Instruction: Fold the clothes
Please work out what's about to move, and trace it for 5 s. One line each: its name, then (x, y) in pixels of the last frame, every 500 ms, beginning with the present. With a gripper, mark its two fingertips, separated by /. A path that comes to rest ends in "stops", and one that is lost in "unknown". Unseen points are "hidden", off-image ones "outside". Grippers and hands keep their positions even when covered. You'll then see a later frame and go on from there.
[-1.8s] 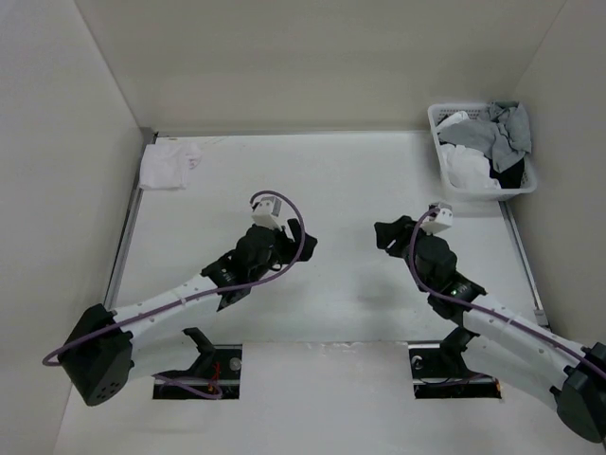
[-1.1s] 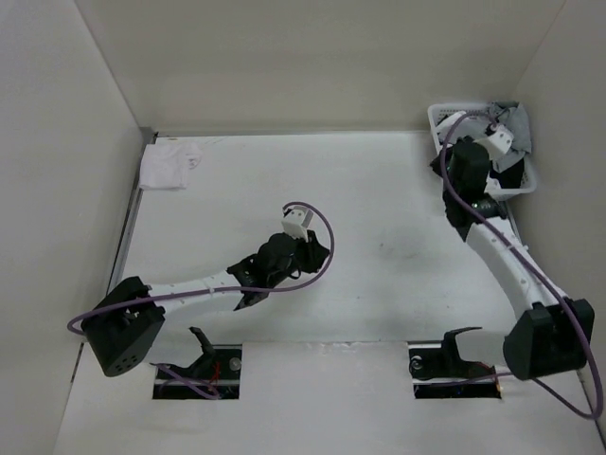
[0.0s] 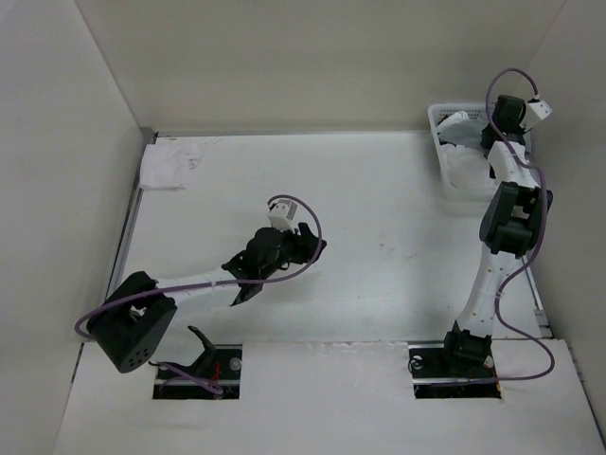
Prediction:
gray tank top: (493, 135) (486, 116) (476, 101) (371, 189) (307, 244) (307, 244) (307, 244) (307, 243) (301, 217) (281, 227) (262, 240)
robot's left gripper: (310, 239)/(325, 242) (311, 239)/(326, 242) (308, 234)/(323, 236) (252, 210)/(267, 205) (253, 246)/(265, 240) (263, 255)/(275, 249) (267, 250)/(275, 246) (269, 241)/(272, 240) (262, 188)/(264, 187) (217, 130)/(220, 129) (290, 271)/(305, 274)
robot's right gripper: (498, 133)/(503, 139) (502, 144)/(502, 144) (505, 62)/(505, 62) (349, 190)/(360, 190) (348, 254)/(353, 254) (339, 262)/(349, 261) (333, 253)/(347, 253) (334, 248)/(335, 248) (337, 183)/(337, 183) (364, 131)/(364, 131) (394, 227)/(403, 230)

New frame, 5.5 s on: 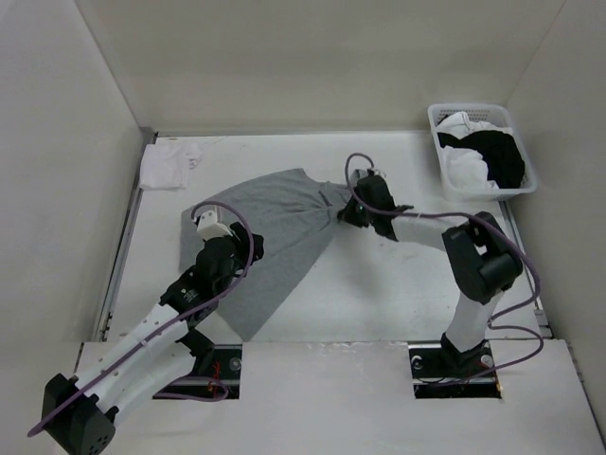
gray tank top: (262, 240) (287, 218) (288, 217) (288, 218) (286, 225) (285, 232) stops
robot's left gripper: (246, 242)/(261, 236) (240, 247)/(254, 241) (214, 258)/(225, 247) (225, 246)/(228, 243) (215, 229)/(226, 223) (210, 264)/(221, 258) (212, 286)/(221, 278) (228, 267)/(234, 261) (229, 274)/(237, 268) (239, 261)/(242, 260) (218, 261)/(225, 257)
robot's right gripper: (340, 214)/(340, 214) (350, 174)/(354, 176) (338, 274)/(352, 275) (341, 273)/(341, 273) (343, 266)/(343, 266) (351, 260)/(351, 260) (351, 258)/(351, 258) (348, 260)/(348, 260) (344, 267)/(344, 267) (343, 266)/(343, 266) (343, 260)/(343, 260)

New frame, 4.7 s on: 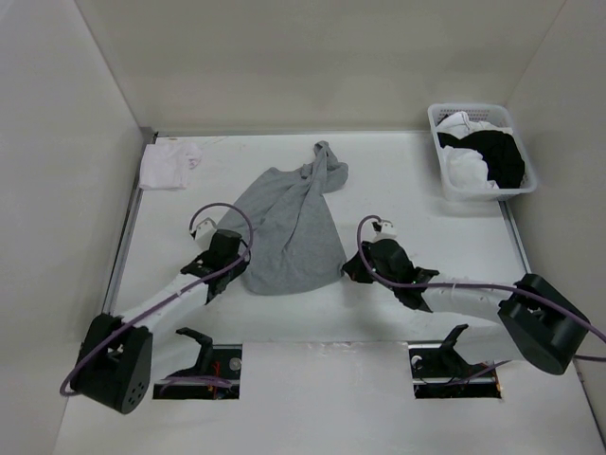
gray tank top: (287, 230) (283, 234) (285, 235) (290, 233) (296, 228) (297, 225) (297, 222) (297, 222) (295, 224) stops
robot's left gripper: (238, 263)/(240, 261) (215, 260)/(223, 256) (198, 281)/(209, 272) (222, 284)/(225, 281) (225, 258)/(228, 255) (247, 231)/(255, 224) (226, 264)/(232, 258) (233, 257)/(238, 250) (236, 261)/(239, 258) (228, 301)/(236, 295) (223, 288)/(229, 280)
robot's right gripper: (343, 266)/(343, 266) (345, 258)/(345, 258) (365, 242)/(365, 242) (369, 240)/(369, 240) (376, 240)/(376, 240) (371, 234)/(371, 234) (368, 233)/(368, 233) (363, 233)/(363, 233) (362, 234)/(362, 234) (369, 239)/(369, 239) (371, 242)/(371, 242)

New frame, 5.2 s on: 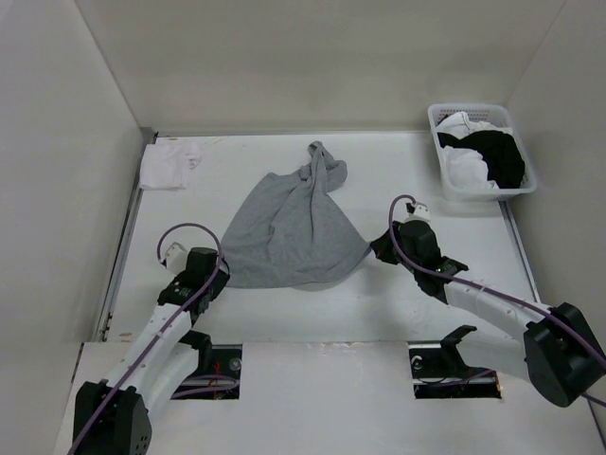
gray tank top: (293, 228) (297, 222) (301, 213) (306, 204) (300, 159) (294, 111) (287, 63) (292, 163) (280, 244) (278, 244) (280, 208)
robot's left gripper: (217, 283)/(223, 275) (223, 283)/(228, 276) (226, 273)/(228, 271) (181, 178)/(184, 176) (121, 100)/(124, 98) (180, 82)/(182, 79) (135, 12)/(137, 9) (189, 204)/(191, 201) (191, 278)/(193, 276) (191, 220)/(192, 217) (189, 157)/(192, 151)
robot's right gripper: (371, 243)/(371, 243) (371, 243)/(371, 243) (373, 238)/(373, 238) (426, 195)/(426, 195) (477, 87)/(477, 87) (394, 45)/(394, 45) outside (395, 216)/(395, 216) (371, 314)/(371, 314) (365, 204)/(365, 204) (347, 129)/(348, 129)

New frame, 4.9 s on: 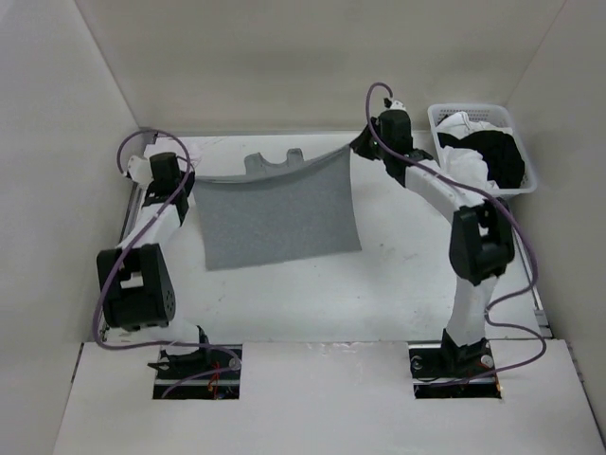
gray tank top: (279, 210) (281, 198) (281, 198) (281, 198) (281, 198) (282, 200) (291, 224) (303, 270) (301, 256) (297, 217) (298, 225)
robot's left gripper: (187, 178)/(188, 175) (209, 173)/(214, 164) (210, 250)/(217, 239) (206, 251)/(211, 240) (210, 250)/(213, 241) (212, 249)/(214, 247) (190, 203)/(192, 201) (196, 221)/(198, 219) (219, 210)/(221, 207) (216, 193)/(218, 191) (214, 244)/(216, 242)
robot's right gripper: (352, 144)/(352, 144) (350, 160)/(364, 166) (359, 216)/(369, 219) (354, 226)/(366, 231) (354, 229)/(362, 234) (354, 233)/(354, 233) (386, 211)/(386, 211) (400, 228)/(400, 228) (370, 191)/(370, 191) (377, 188)/(377, 188) (381, 236)/(381, 236)

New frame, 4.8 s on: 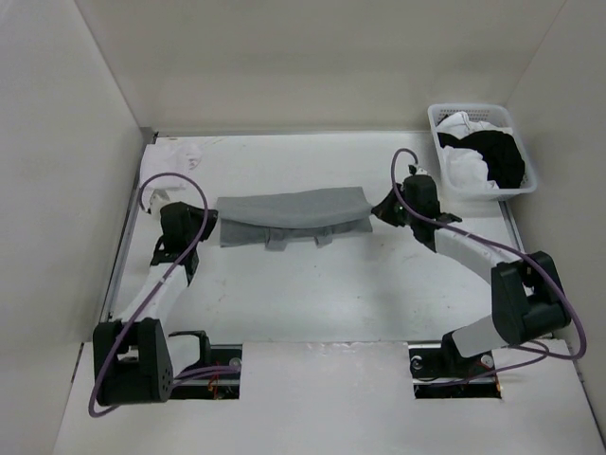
gray tank top: (294, 216) (304, 239) (304, 240) (294, 243) (287, 245) (295, 246) (311, 250) (300, 248) (290, 246) stops
robot's left gripper: (214, 212)/(215, 210) (212, 263)/(216, 257) (259, 255)/(266, 249) (221, 259)/(227, 251) (226, 251)/(234, 243) (242, 244)/(249, 238) (259, 247)/(266, 241) (247, 239)/(253, 233) (229, 231)/(236, 224) (265, 243)/(272, 238) (247, 249)/(254, 243)
robot's right gripper: (374, 209)/(374, 209) (381, 250)/(386, 252) (379, 229)/(391, 236) (368, 231)/(382, 239) (349, 235)/(358, 241) (357, 247)/(357, 247) (372, 242)/(372, 242) (302, 216)/(302, 216) (258, 230)/(273, 232) (302, 225)/(302, 225) (312, 227)/(312, 227)

